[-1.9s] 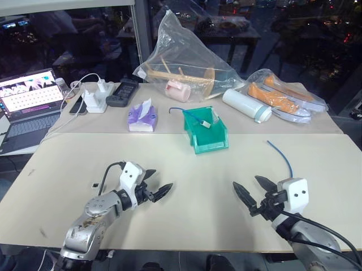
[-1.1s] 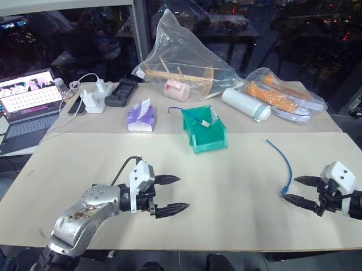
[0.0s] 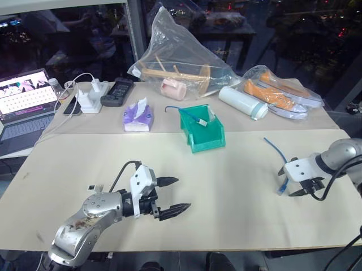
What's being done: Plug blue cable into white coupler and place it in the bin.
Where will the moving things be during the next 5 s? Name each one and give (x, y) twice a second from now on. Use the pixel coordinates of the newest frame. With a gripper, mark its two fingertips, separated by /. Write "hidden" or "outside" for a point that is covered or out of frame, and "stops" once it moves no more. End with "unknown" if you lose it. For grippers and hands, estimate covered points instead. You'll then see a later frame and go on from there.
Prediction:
blue cable: (284, 166) (267, 168) (237, 166) (229, 171) (221, 176) (220, 176) (224, 175) (228, 174) (230, 174) (236, 170) (233, 152)
left gripper: (179, 180)/(191, 204) (170, 175)/(180, 198) (165, 164)/(175, 188) (176, 171)/(184, 194) (186, 177)/(193, 200) (191, 180)/(195, 197) (198, 181)/(201, 192) (204, 182)/(206, 187) (206, 182)/(208, 186) (193, 185)/(198, 204) (141, 201)/(156, 219)
right gripper: (278, 175)/(288, 196) (253, 178)/(257, 189) (217, 177)/(217, 180) (221, 175)/(218, 187) (225, 172)/(218, 193) (225, 174)/(219, 194) (217, 174)/(216, 188) (210, 173)/(212, 182) (209, 175)/(212, 182) (212, 174)/(215, 181) (210, 166)/(212, 172)

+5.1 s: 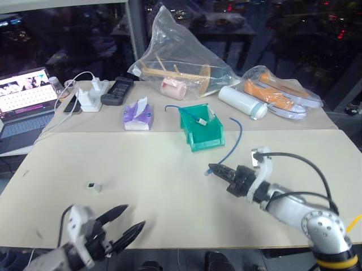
blue cable: (231, 148) (192, 129) (195, 139) (207, 134) (229, 141) (231, 152) (232, 162) (233, 168) (231, 166) (227, 163) (230, 163)
white coupler: (96, 186) (96, 186) (97, 185) (128, 177) (195, 182) (198, 185) (202, 188) (204, 190) (203, 190) (205, 189) (208, 188)
left gripper: (128, 205)/(146, 221) (86, 201)/(110, 204) (93, 180)/(114, 183) (134, 174)/(138, 178) (200, 181)/(202, 189) (204, 185)/(206, 192) (207, 189)/(210, 196) (209, 191)/(212, 198) (208, 191)/(211, 198) (208, 190)/(213, 197) (212, 189)/(217, 195)
right gripper: (209, 164)/(211, 170) (189, 169)/(187, 173) (196, 177)/(194, 181) (204, 172)/(202, 176) (213, 169)/(214, 173) (212, 173)/(213, 178) (211, 177)/(212, 182) (210, 179)/(212, 185) (208, 179)/(210, 185) (209, 177)/(211, 183) (212, 177)/(213, 183)

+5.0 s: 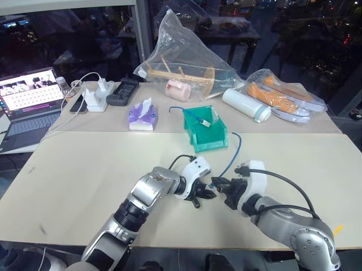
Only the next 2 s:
blue cable: (230, 163) (221, 165) (225, 133) (232, 93) (221, 86)
white coupler: (208, 188) (203, 190) (205, 163) (210, 128) (202, 122)
left gripper: (212, 189)/(217, 195) (206, 191)/(212, 198) (198, 181)/(207, 190) (191, 166)/(203, 179) (182, 159)/(197, 172)
right gripper: (212, 177)/(213, 183) (205, 181)/(207, 186) (207, 152)/(209, 158) (213, 114)/(214, 120) (205, 106)/(207, 112)

